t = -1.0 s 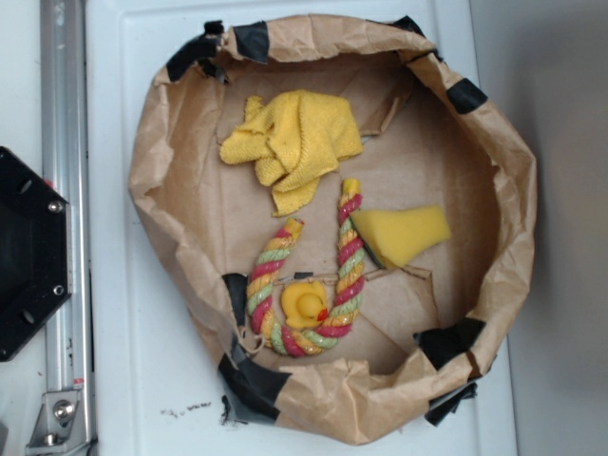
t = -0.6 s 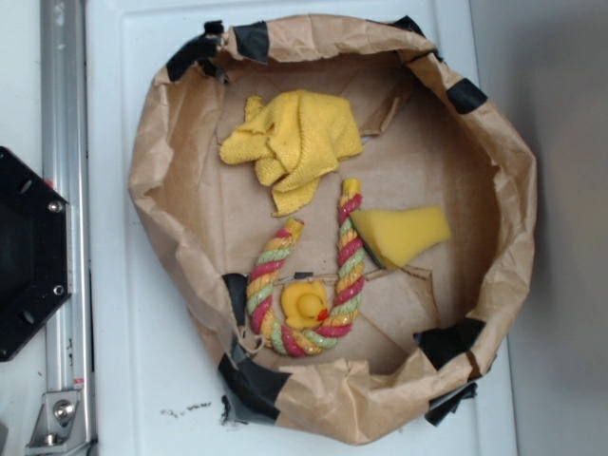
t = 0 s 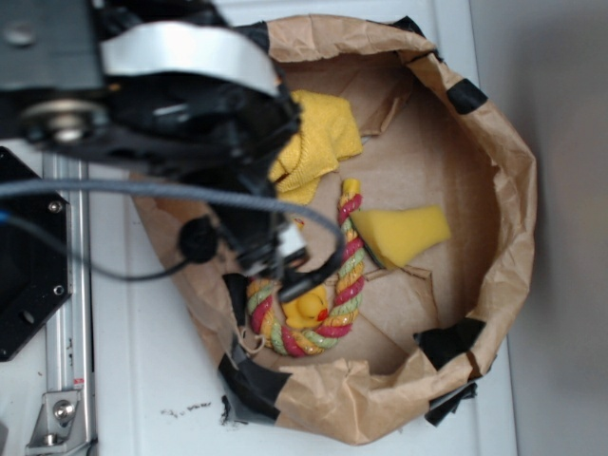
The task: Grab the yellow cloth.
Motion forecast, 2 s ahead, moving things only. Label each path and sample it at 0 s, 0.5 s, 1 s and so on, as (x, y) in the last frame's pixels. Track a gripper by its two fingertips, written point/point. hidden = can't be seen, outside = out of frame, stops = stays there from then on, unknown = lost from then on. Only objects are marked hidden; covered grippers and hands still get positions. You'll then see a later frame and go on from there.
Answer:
black robot gripper: (188, 196)/(255, 152) (251, 178)/(308, 142) (253, 123)/(317, 97) (275, 140)/(311, 124) (270, 144)/(289, 137)

